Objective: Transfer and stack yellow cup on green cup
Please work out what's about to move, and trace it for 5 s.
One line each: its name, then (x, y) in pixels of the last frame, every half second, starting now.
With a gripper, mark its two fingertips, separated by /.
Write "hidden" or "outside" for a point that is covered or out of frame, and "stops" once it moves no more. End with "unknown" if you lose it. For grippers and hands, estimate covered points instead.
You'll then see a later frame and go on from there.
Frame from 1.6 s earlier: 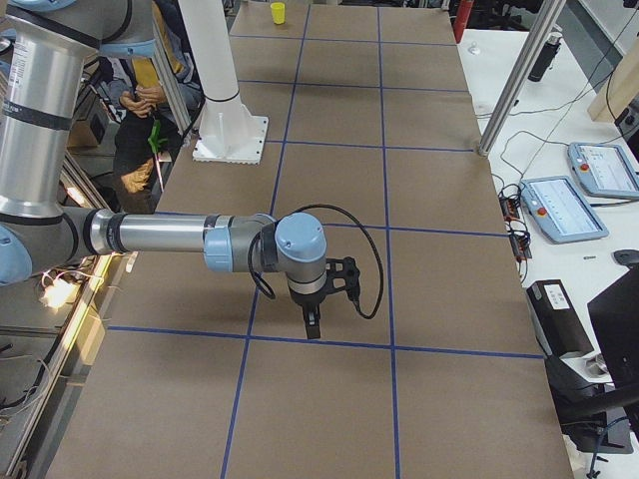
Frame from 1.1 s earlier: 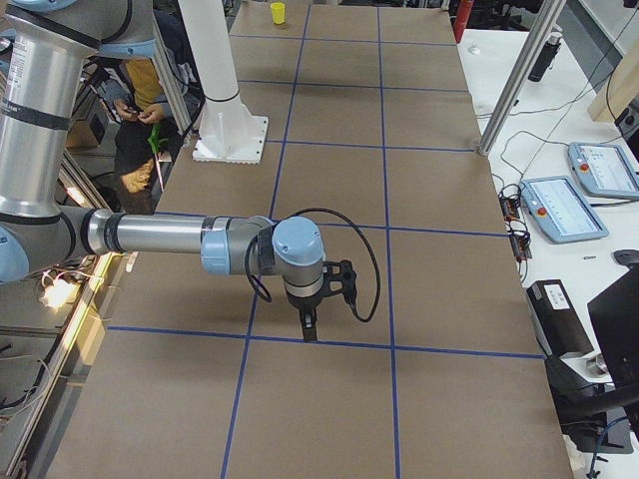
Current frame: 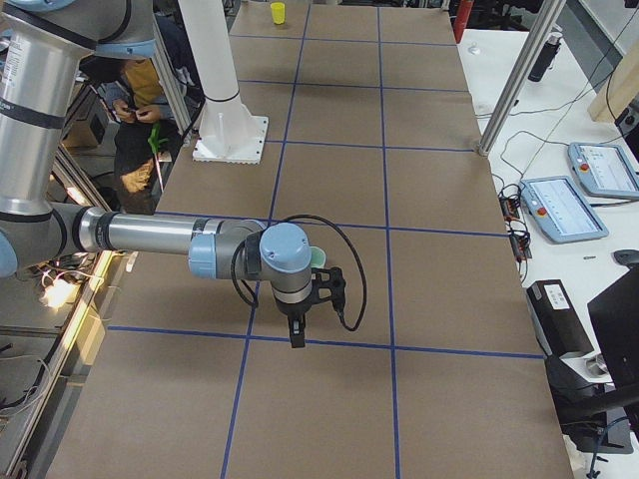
robot's left gripper: outside outside outside outside outside outside outside outside outside (284, 7)/(295, 2) (281, 11)/(291, 5)
robot's right gripper: (295, 307)/(297, 343) (293, 312)/(292, 349) (290, 315)/(289, 352) (287, 318)/(285, 354) (279, 321)/(276, 358) (273, 324)/(269, 361) (270, 327)/(265, 364) (270, 326)/(265, 363) (273, 326)/(268, 363) (276, 324)/(272, 361) (279, 323)/(275, 360)

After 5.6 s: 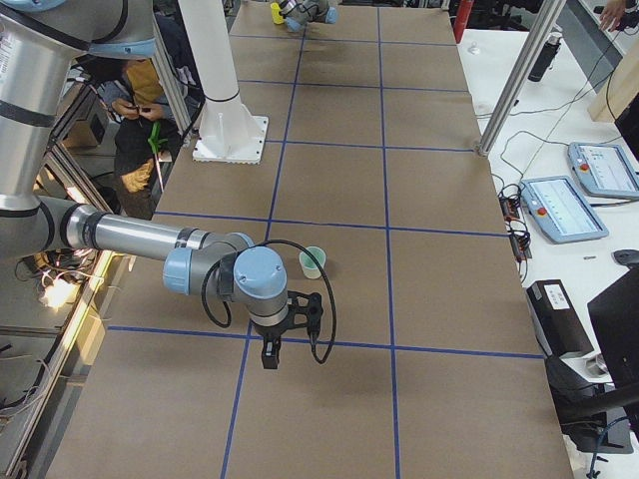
yellow cup: (278, 13) (277, 12) (276, 12) (275, 11) (275, 11) (272, 5) (270, 1) hidden hidden hidden hidden
robot's left gripper: (278, 14)/(288, 8) (275, 14)/(284, 8) (271, 14)/(279, 8) (269, 14)/(276, 8) (268, 13)/(275, 9) (265, 7)/(270, 5) outside outside outside outside outside
robot's right gripper: (279, 323)/(275, 360) (280, 323)/(276, 360) (281, 322)/(278, 359) (282, 321)/(279, 358) (282, 322)/(279, 359) (282, 322)/(278, 359) (282, 322)/(278, 359) (283, 322)/(280, 359) (288, 321)/(285, 358) (296, 325)/(297, 362) (299, 326)/(301, 363)

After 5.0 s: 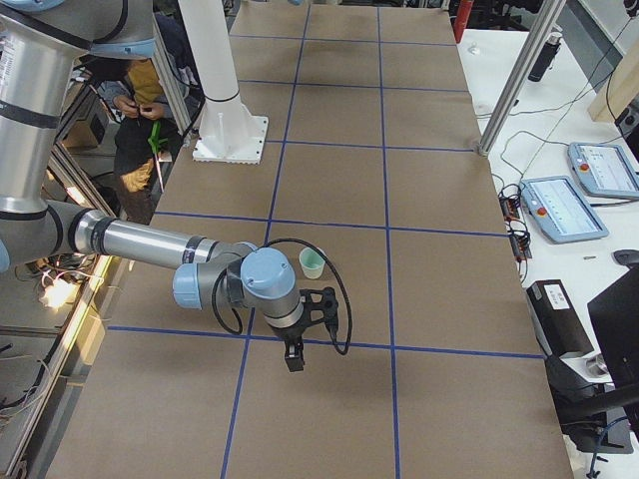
yellow cup: hidden hidden hidden hidden hidden hidden (374, 10) (354, 42) (348, 58) (347, 68) (348, 74)
robot's left gripper: outside outside outside outside outside outside (385, 9)/(371, 12) (362, 49)/(345, 51) (353, 69)/(336, 71) (356, 77)/(339, 79) (356, 80)/(339, 82)
robot's right gripper: (299, 325)/(302, 362) (309, 321)/(313, 358) (315, 318)/(320, 354) (316, 317)/(321, 354) (319, 315)/(324, 352) (332, 302)/(338, 338) (353, 259)/(366, 294) (378, 189)/(389, 222) (381, 113)/(383, 143) (364, 77)/(363, 101) (349, 68)/(348, 91)

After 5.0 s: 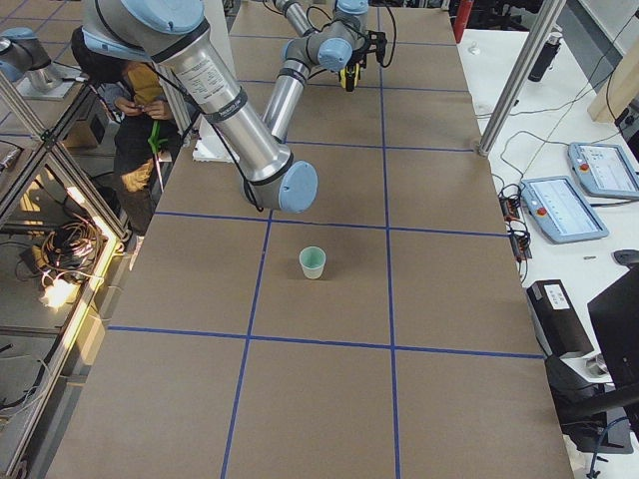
yellow cup: (348, 75) (346, 76) (341, 76) (340, 76) (339, 76) (338, 77) (338, 77) (338, 77) (338, 77) (336, 80) (336, 82)
robot's left gripper: (356, 80)/(339, 82) (354, 82)/(337, 84) (347, 81)/(330, 83) (345, 80)/(328, 82) (345, 81)/(328, 82) (346, 82)/(328, 83) (346, 84)/(329, 85) (346, 85)/(328, 86) stops
robot's right gripper: (349, 68)/(348, 90) (345, 69)/(345, 90) (340, 70)/(341, 90) (337, 74)/(338, 90) (335, 79)/(336, 90) (334, 81)/(334, 91) (333, 83)/(333, 93) (332, 88)/(333, 93) (332, 83)/(333, 88) stops

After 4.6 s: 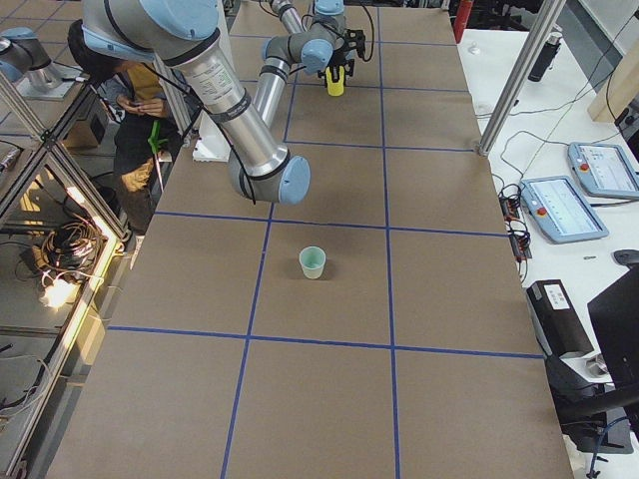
yellow cup: (335, 81) (336, 82) (343, 89) (354, 98) (378, 111) (402, 129) (411, 147) (409, 162) (394, 179) (380, 196) (354, 215)
robot's left gripper: (342, 87)/(325, 88) (344, 85)/(322, 86) (345, 85)/(322, 86) (350, 84)/(326, 86) (365, 78)/(342, 83) (392, 74)/(374, 83) (397, 61)/(384, 74) (387, 36)/(378, 49) (371, 16)/(364, 28) outside/(355, 4) outside
robot's right gripper: (334, 82)/(335, 83) (336, 85)/(336, 86) (337, 87)/(337, 88) (351, 100)/(351, 101) (375, 110)/(375, 111) (406, 134)/(406, 135) (414, 151)/(414, 152) (413, 163)/(413, 164) (406, 180)/(406, 181) (381, 200)/(381, 201) (343, 227)/(343, 228)

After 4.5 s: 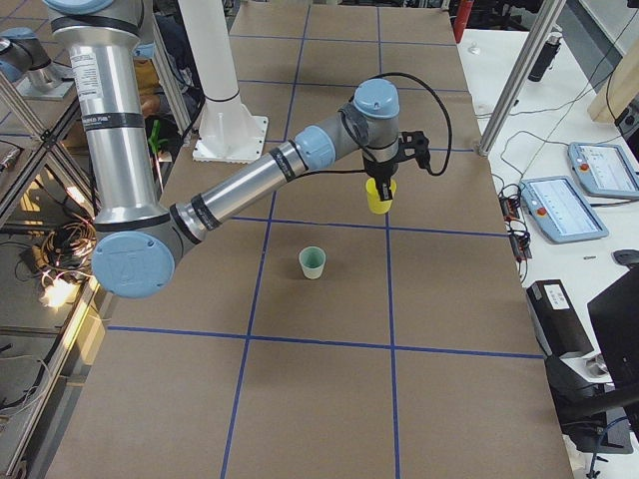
yellow cup: (380, 196) (354, 215) (328, 234) (310, 249) (311, 253) (312, 256) (313, 258) hidden hidden hidden hidden
robot's left gripper: outside/(355, 4) outside outside outside/(350, 0) outside/(350, 0) outside/(350, 0) outside/(350, 0) outside/(349, 1) outside stops
robot's right gripper: (381, 199)/(381, 201) (343, 227)/(343, 228) (315, 247)/(315, 248) (313, 250)/(313, 252) (315, 252)/(315, 253) (317, 249)/(318, 254) (324, 233)/(329, 256) (353, 249)/(360, 278) (344, 291)/(350, 326) (327, 310)/(330, 347) (327, 311)/(329, 348)

